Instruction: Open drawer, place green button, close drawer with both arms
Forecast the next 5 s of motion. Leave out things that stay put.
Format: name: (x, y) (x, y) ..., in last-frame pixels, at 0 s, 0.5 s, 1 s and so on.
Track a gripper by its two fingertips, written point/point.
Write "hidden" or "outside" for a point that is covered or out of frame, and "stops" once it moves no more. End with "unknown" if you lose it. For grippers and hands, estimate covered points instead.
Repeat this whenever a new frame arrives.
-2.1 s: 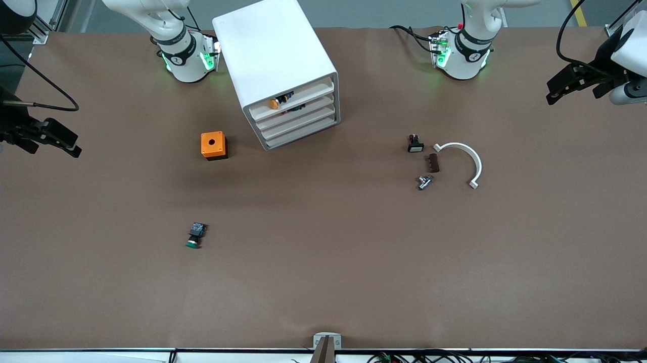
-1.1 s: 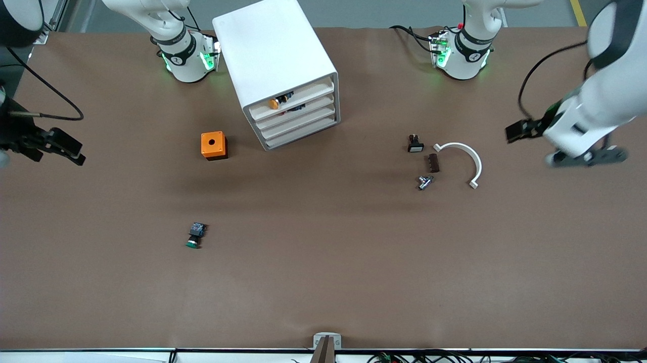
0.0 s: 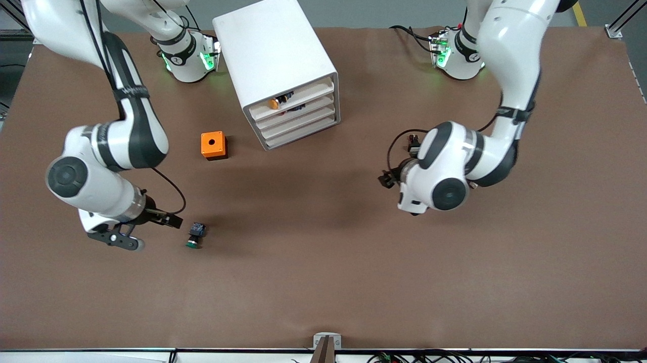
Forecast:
green push button: (196, 235) (196, 235) (196, 235) (196, 235) (199, 229) (205, 218) (214, 207) (238, 190) (266, 178) (293, 166) (303, 164)
white drawer: (286, 95) (286, 95) (286, 95) (286, 95) (286, 95) (286, 95) (288, 98) (297, 119) (301, 129) (304, 139) (304, 139)
robot's left gripper: (385, 172)/(410, 156) (348, 171)/(361, 148) (325, 159)/(328, 135) (312, 145)/(308, 128) (304, 134)/(300, 121) (298, 126)/(295, 117) (297, 123)/(296, 120) (309, 150)/(308, 147) (314, 172)/(313, 168) (324, 187)/(320, 167) (357, 210)/(353, 183)
robot's right gripper: (148, 216)/(177, 225) (175, 228)/(200, 236) (183, 228)/(205, 235) (191, 230)/(202, 234) (191, 232)/(202, 236) (192, 217)/(203, 222) (214, 197)/(225, 205) (240, 181)/(249, 190) (268, 167)/(276, 177) (295, 158)/(302, 168) (307, 156)/(313, 166)

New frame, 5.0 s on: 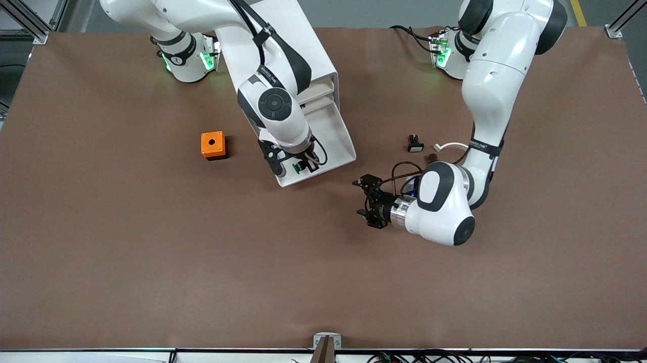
green push button: (303, 164) (305, 166) (305, 166) (305, 166) (305, 166) (299, 152) (290, 131) (288, 124) stops
white drawer: (304, 139) (304, 139) (304, 139) (304, 139) (304, 139) (298, 125) (289, 104) (287, 97) stops
robot's left gripper: (357, 210)/(353, 183) (369, 213)/(369, 184) (358, 200)/(370, 173) (333, 198)/(356, 182) (313, 184)/(337, 175) (304, 162)/(328, 155) (295, 139)/(319, 132) (292, 134)/(315, 124) (326, 189)/(350, 174) (408, 198)/(437, 182) (484, 176)/(521, 163)
robot's right gripper: (307, 156)/(313, 166) (304, 159)/(313, 175) (256, 181)/(273, 205) (167, 187)/(194, 205) (71, 173)/(106, 179) (46, 153)/(84, 156) (49, 152)/(89, 153) (46, 153)/(86, 154) (42, 152)/(82, 154) (43, 152)/(83, 154) (32, 153)/(73, 154)

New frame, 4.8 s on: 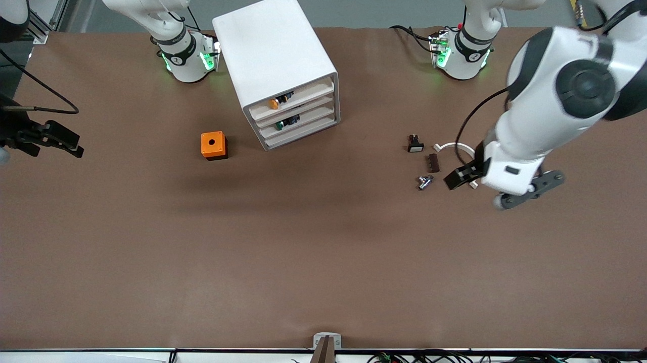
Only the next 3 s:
robot's left gripper: (451, 186)/(484, 170) (519, 168)/(558, 158) (540, 148)/(582, 140) (553, 133)/(597, 127) (547, 120)/(591, 115) stops

